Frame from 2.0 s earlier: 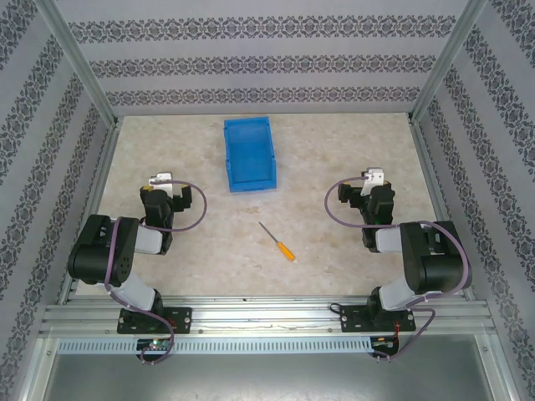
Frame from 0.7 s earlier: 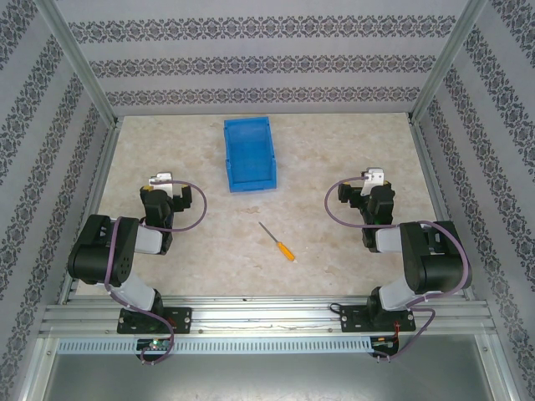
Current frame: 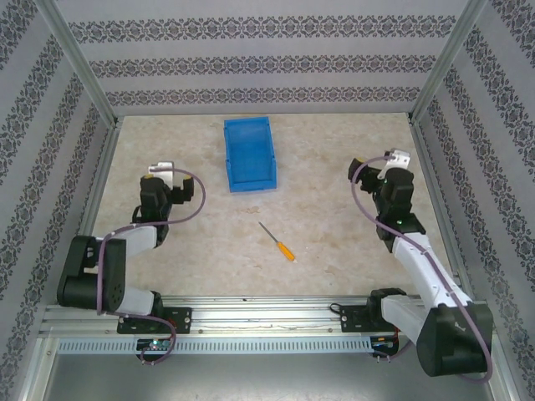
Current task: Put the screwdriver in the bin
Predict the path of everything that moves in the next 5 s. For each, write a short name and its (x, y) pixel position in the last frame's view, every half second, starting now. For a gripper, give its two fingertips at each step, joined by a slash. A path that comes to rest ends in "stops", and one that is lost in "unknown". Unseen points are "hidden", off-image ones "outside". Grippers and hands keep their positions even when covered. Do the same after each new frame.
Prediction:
orange-handled screwdriver: (278, 241) (278, 241) (278, 241) (278, 241) (278, 241) hidden hidden hidden hidden (274, 199) (258, 167)
left gripper: (146, 177)/(188, 179) (140, 165)/(184, 170) (142, 169)/(185, 177) (142, 177)/(183, 186) (142, 184)/(182, 194) (143, 186)/(182, 196) (143, 187)/(182, 197) (144, 188)/(183, 198) (146, 196)/(185, 207) (147, 201)/(185, 213) (148, 204)/(186, 215)
right gripper: (357, 160)/(400, 173) (339, 197)/(380, 204) (287, 241)/(316, 224) (281, 248)/(306, 233) (277, 254)/(297, 240) (279, 252)/(292, 242) (281, 250)/(288, 245) (281, 250)/(288, 245) (284, 243)/(292, 238) (277, 217)/(285, 212) (259, 178)/(267, 175)

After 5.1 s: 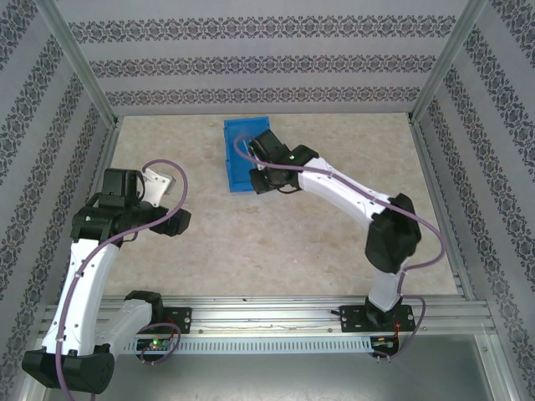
left gripper: (148, 204)/(186, 216) (149, 206)/(186, 219) (150, 206)/(187, 219) (151, 206)/(188, 219) (151, 206)/(188, 219) (151, 204)/(188, 217) (150, 193)/(190, 202) (147, 189)/(187, 193) (147, 191)/(188, 193) (146, 188)/(187, 189) (144, 192)/(184, 190)
right gripper: (257, 173)/(264, 170) (243, 157)/(251, 155) (243, 160)/(251, 158) (244, 164)/(253, 163) (242, 166)/(256, 164) (242, 161)/(259, 158) (244, 154)/(267, 149) (265, 171)/(299, 162) (296, 195)/(336, 186) (323, 191)/(367, 186) (349, 194)/(393, 196)

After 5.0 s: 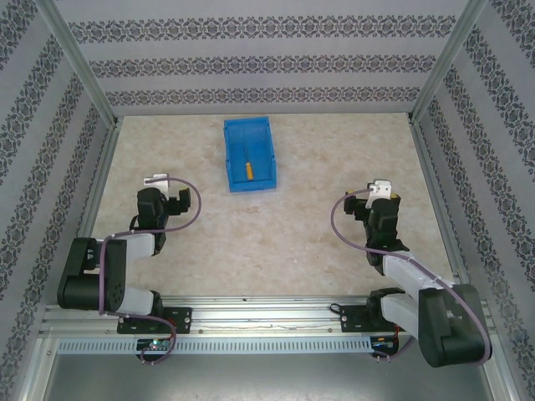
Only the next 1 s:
right gripper: (351, 194)/(395, 196) (344, 189)/(387, 190) (345, 185)/(388, 185)

